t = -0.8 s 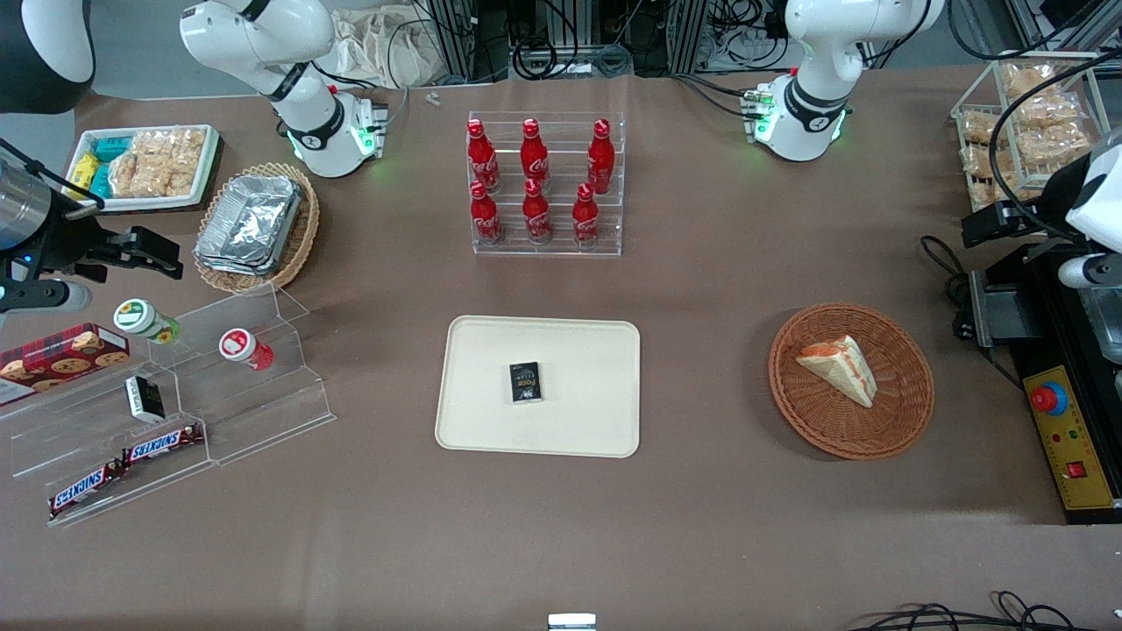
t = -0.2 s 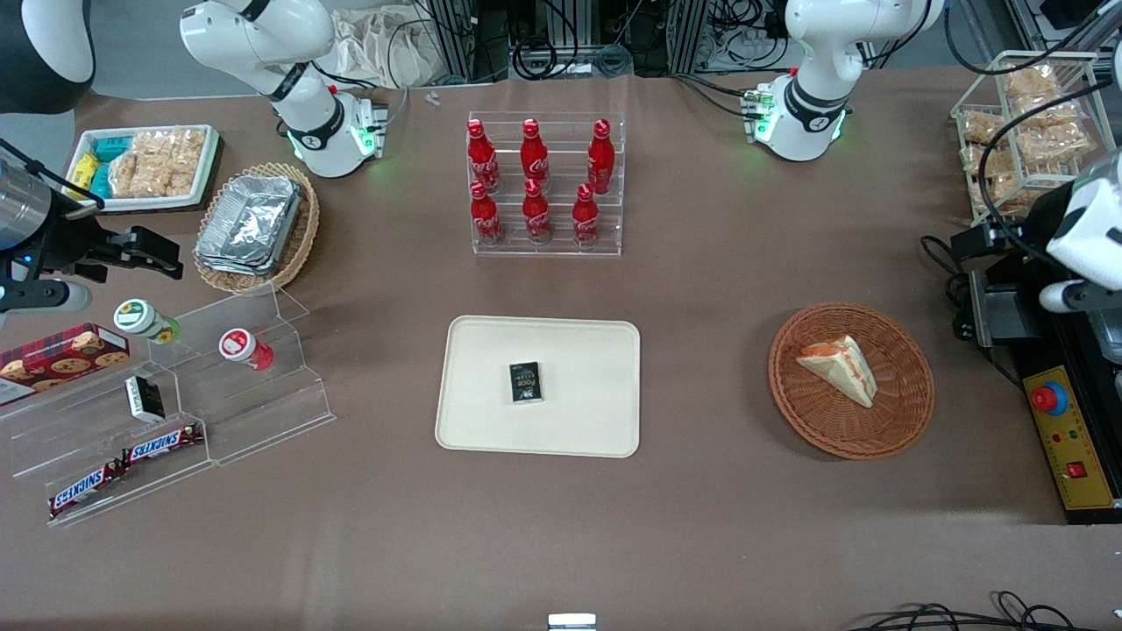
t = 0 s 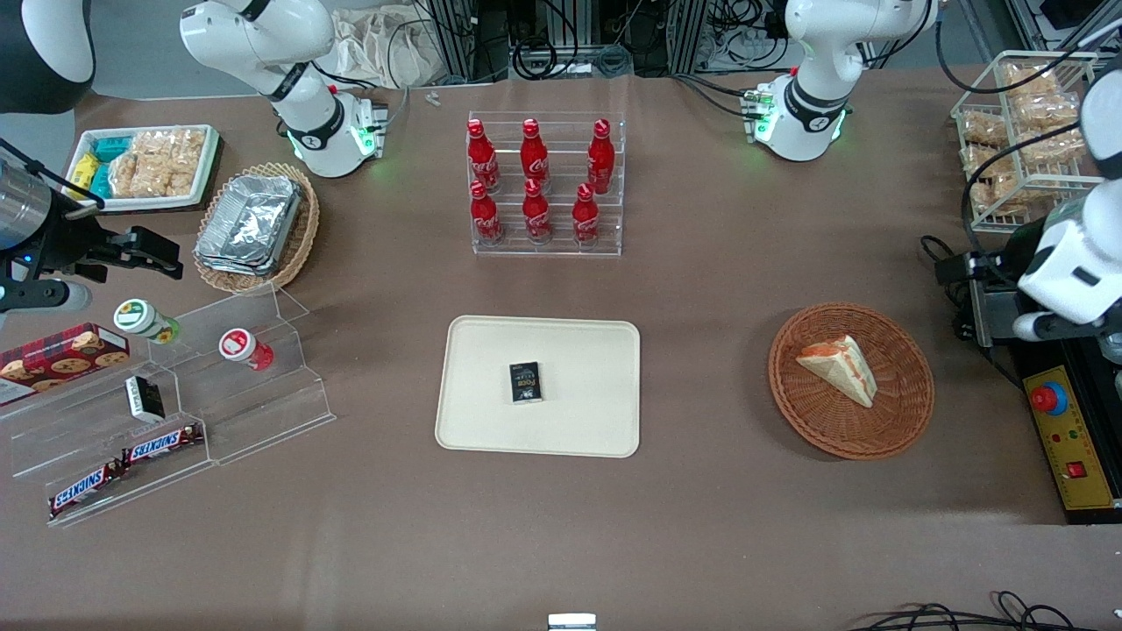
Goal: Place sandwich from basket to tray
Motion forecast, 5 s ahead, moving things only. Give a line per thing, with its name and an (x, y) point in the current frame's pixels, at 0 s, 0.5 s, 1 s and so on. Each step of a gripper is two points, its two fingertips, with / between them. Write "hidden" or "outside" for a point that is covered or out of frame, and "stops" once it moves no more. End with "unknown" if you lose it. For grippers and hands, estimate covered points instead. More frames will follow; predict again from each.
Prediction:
wrapped triangular sandwich: (841, 368) (841, 368) (841, 368) (841, 368) (841, 368) (841, 368) (841, 361) (840, 342) (839, 323) (802, 308) hidden
gripper: (939, 287)/(1007, 279) (895, 311)/(953, 302) (867, 336)/(911, 313) (859, 368)/(890, 333) (852, 380)/(878, 343) (839, 386)/(864, 350) (840, 379)/(854, 359) (869, 356)/(875, 347) (879, 312)/(887, 306) (802, 295)/(812, 291) (690, 320)/(700, 319)

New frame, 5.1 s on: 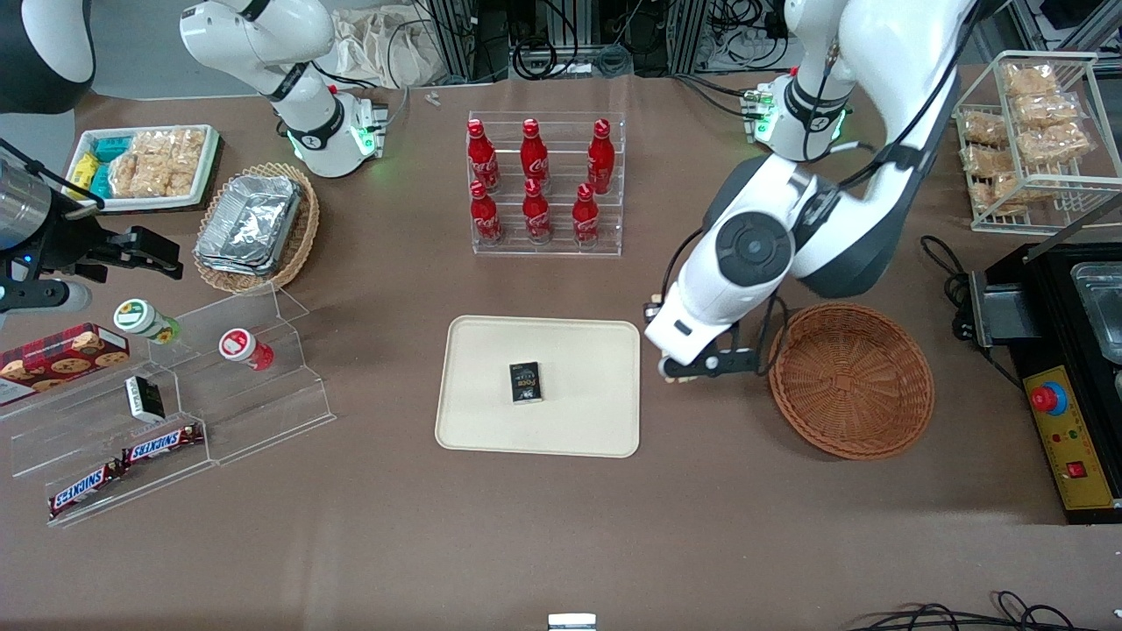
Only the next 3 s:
gripper: (676, 329)/(686, 328) (631, 359)/(640, 359) (616, 372)/(626, 371) (603, 375)/(639, 373) (641, 366)/(694, 360) (777, 308)/(843, 307) (888, 268)/(962, 265)

